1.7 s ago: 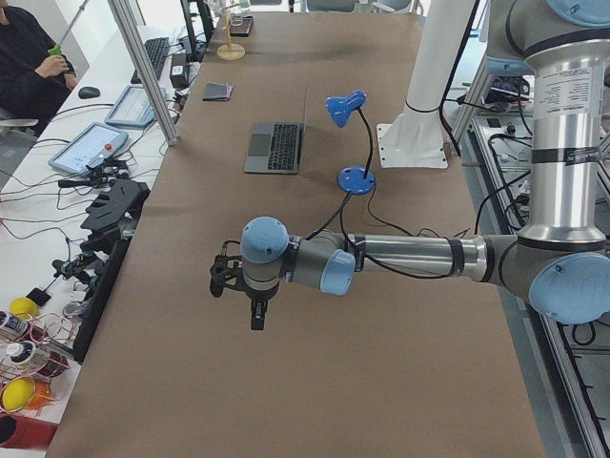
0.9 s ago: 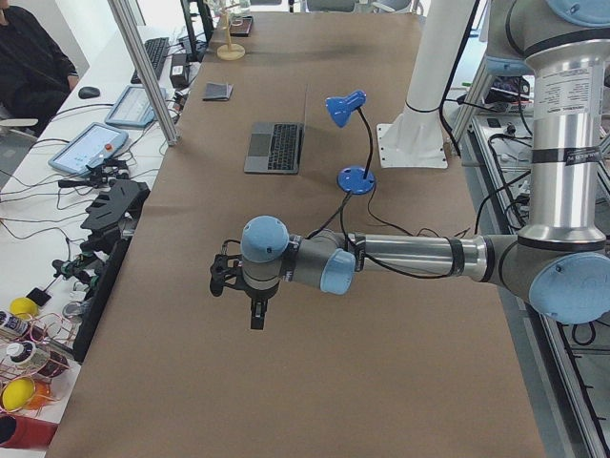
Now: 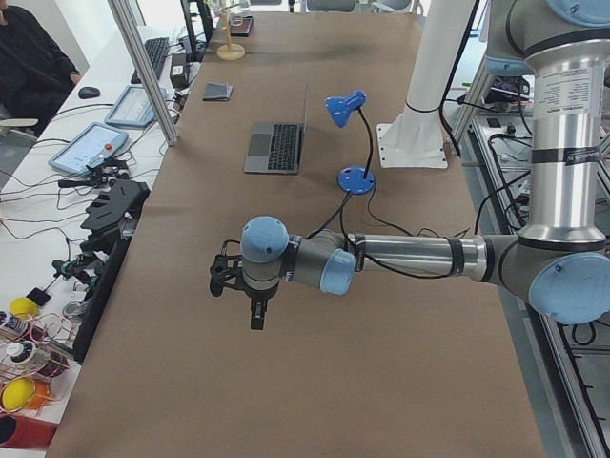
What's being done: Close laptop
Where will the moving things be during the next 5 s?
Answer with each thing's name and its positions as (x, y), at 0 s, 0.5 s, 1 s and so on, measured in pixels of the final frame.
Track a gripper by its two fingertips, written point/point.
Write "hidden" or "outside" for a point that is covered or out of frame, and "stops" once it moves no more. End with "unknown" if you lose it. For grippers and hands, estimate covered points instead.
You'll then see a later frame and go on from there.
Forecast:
left gripper: (257, 329)/(257, 326) (256, 328)/(256, 325) (255, 327)/(255, 324) (253, 321)/(253, 318) (241, 283)/(241, 281) (229, 246)/(229, 243) (240, 209)/(241, 207) (255, 173)/(256, 171) (271, 153)/(272, 151) (285, 150)/(286, 148) (297, 152)/(298, 150)
right gripper: outside outside outside outside outside (273, 33)/(273, 32) (284, 42)/(284, 40) (297, 51)/(297, 49) (311, 60)/(310, 58) (322, 68)/(321, 66) (329, 76)/(327, 75)

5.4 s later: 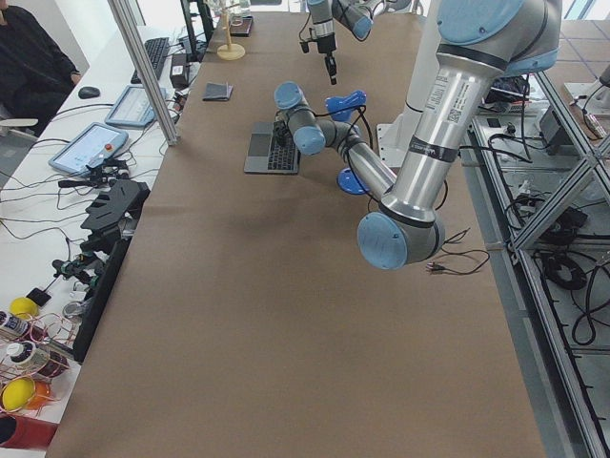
left gripper: (308, 154)/(309, 152) (311, 152)/(312, 150) (309, 145)/(310, 144) (302, 141)/(303, 139) (288, 140)/(289, 138) (274, 140)/(275, 138) (264, 146)/(265, 144) (256, 159)/(257, 157) (252, 161)/(253, 159) (248, 161)/(249, 159) (244, 161)/(245, 159)
right gripper: (335, 84)/(333, 83) (333, 89)/(331, 88) (326, 95)/(324, 94) (315, 99)/(313, 98) (299, 101)/(298, 99) (284, 102)/(283, 101) (273, 109)/(272, 107) (264, 119)/(263, 117) (261, 113)/(260, 111) (258, 105)/(257, 103) (255, 96)/(254, 94)

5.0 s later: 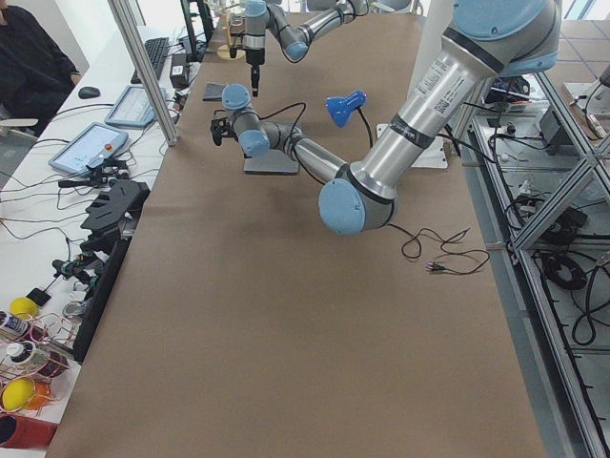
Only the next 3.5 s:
left gripper: (244, 161)/(245, 159) (226, 207)/(227, 204) (218, 275)/(219, 272) (225, 314)/(226, 310) (238, 339)/(239, 335) stops
right gripper: (255, 96)/(254, 94) (255, 62)/(254, 60) (272, 44)/(272, 42) (283, 33)/(283, 31) (290, 24)/(290, 22) (292, 21)/(292, 19) (294, 19)/(294, 17) (295, 16)/(295, 14)

